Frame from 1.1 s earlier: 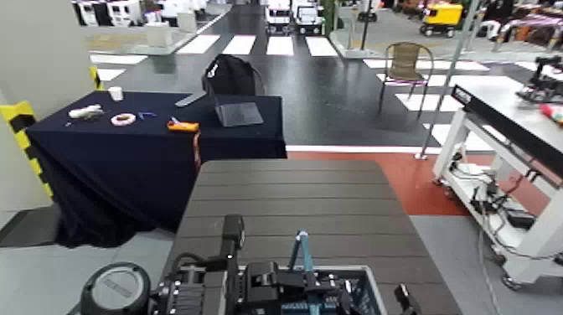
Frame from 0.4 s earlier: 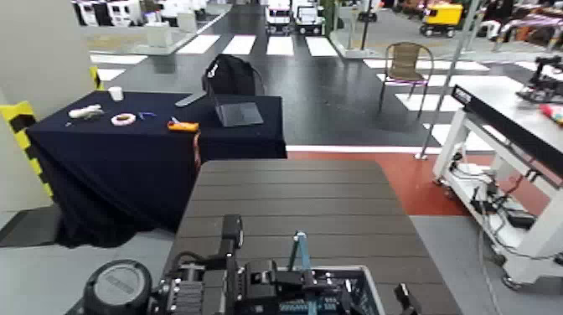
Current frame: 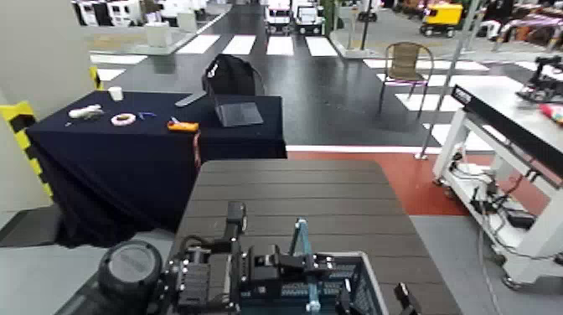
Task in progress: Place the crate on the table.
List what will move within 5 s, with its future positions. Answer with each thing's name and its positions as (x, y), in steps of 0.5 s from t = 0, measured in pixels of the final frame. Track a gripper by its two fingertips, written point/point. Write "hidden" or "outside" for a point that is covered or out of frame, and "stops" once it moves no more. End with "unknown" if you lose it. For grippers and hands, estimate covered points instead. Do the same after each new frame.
blue plastic crate with handles: (304, 303) (305, 287) (310, 271) (308, 257) (303, 251) (301, 254) (302, 261) stops
robot's left gripper: (339, 263)/(340, 262) (337, 245)/(337, 244) (341, 231)/(342, 230) (339, 218)/(339, 217) (332, 209)/(332, 208) (332, 208)/(333, 207) (327, 209)/(331, 204) (313, 213)/(324, 200) (298, 215)/(313, 202) (270, 208)/(292, 201) (236, 191)/(266, 188)

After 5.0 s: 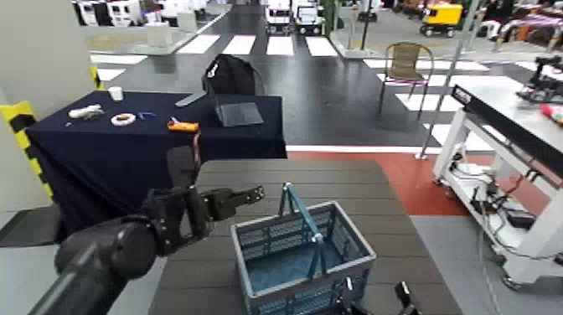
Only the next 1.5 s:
robot's left gripper: (236, 191)/(266, 188) (192, 185)/(234, 184) (168, 201)/(219, 200) (154, 237)/(210, 235)
robot's right gripper: (347, 287)/(404, 292) (350, 288)/(407, 293) (352, 289)/(410, 294) (356, 289)/(415, 294)

